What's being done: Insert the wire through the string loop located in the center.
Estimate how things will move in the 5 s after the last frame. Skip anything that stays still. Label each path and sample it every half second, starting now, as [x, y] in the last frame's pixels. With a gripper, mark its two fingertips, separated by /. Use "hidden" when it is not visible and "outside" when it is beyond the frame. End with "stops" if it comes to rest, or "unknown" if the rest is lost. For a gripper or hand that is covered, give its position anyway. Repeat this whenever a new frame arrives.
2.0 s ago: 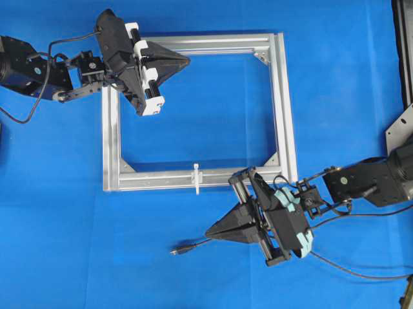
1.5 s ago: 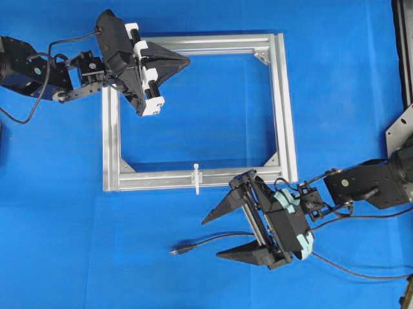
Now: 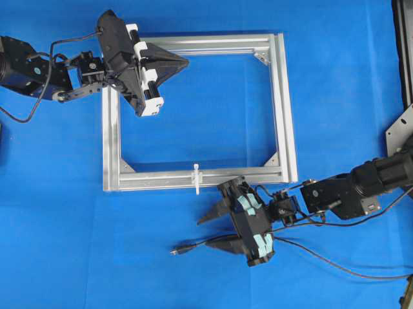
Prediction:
black wire with USB plug: [294, 244] [294, 238] [295, 233] [295, 230] [295, 230] [295, 230] [301, 227] [319, 217] [317, 199] [314, 186] [314, 185]
robot's right gripper: [206, 249]/[199, 226] [203, 238]/[203, 237] [204, 237]/[204, 236] [205, 237]/[205, 235] [205, 237]/[205, 236] [205, 237]/[205, 235] [214, 234]/[214, 233] [245, 223]/[245, 222] [241, 201]/[241, 200] [237, 176]/[236, 175] [237, 176]/[236, 175]

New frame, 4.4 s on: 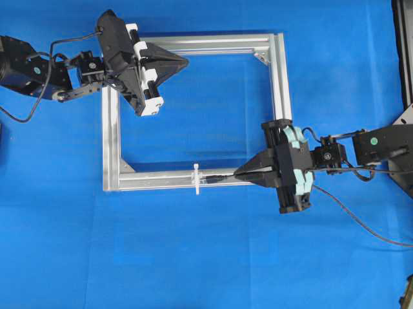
black wire with USB plug: [314, 186] [314, 185] [314, 185] [314, 185] [313, 185] [310, 187] [300, 193] [295, 194] stops
robot's left gripper: [184, 66]/[185, 68] [185, 66]/[186, 68] [184, 66]/[185, 69] [185, 66]/[186, 68] [184, 66]/[185, 69] [185, 66]/[186, 69] [184, 66]/[185, 69] [185, 66]/[185, 69] [185, 66]/[185, 69] [189, 103]/[189, 106] [182, 165]/[182, 168]
robot's right gripper: [237, 178]/[237, 177] [237, 177]/[237, 176] [237, 176]/[236, 175] [237, 176]/[236, 175] [237, 176]/[236, 175] [230, 178]/[230, 176] [208, 180]/[207, 179] [203, 181]/[203, 180] stops

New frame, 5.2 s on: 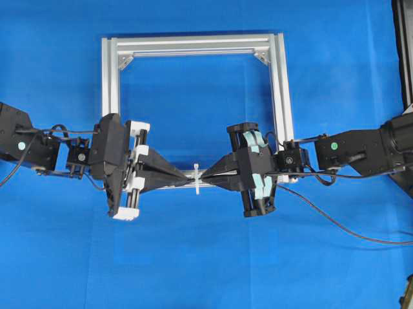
robot's left gripper: [180, 179]/[179, 183] [180, 183]/[179, 187] [183, 170]/[175, 216] [183, 171]/[175, 216] [187, 176]/[180, 220] [187, 176]/[180, 219] [187, 176]/[180, 219] [186, 176]/[180, 219] [186, 187]/[184, 199] [185, 188]/[185, 194] [185, 189]/[185, 195]
robot's right gripper: [203, 181]/[203, 180] [203, 181]/[203, 180] [203, 181]/[203, 180] [203, 181]/[203, 180] [203, 181]/[203, 180] [203, 181]/[203, 180] [203, 181]/[203, 180] [203, 181]/[203, 180] [203, 182]/[203, 181] [203, 183]/[203, 182] [205, 201]/[200, 159]

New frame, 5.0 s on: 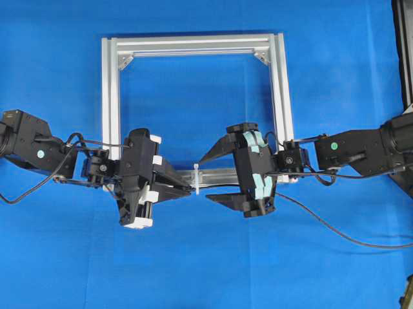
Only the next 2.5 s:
black wire with USB plug: [295, 202] [288, 206] [277, 212] [265, 220] [258, 223] [258, 220]
robot's left gripper: [185, 189]/[185, 195] [180, 188]/[179, 195] [136, 176]/[135, 183] [109, 182]/[107, 188] [108, 179]/[105, 192] [110, 164]/[102, 204]

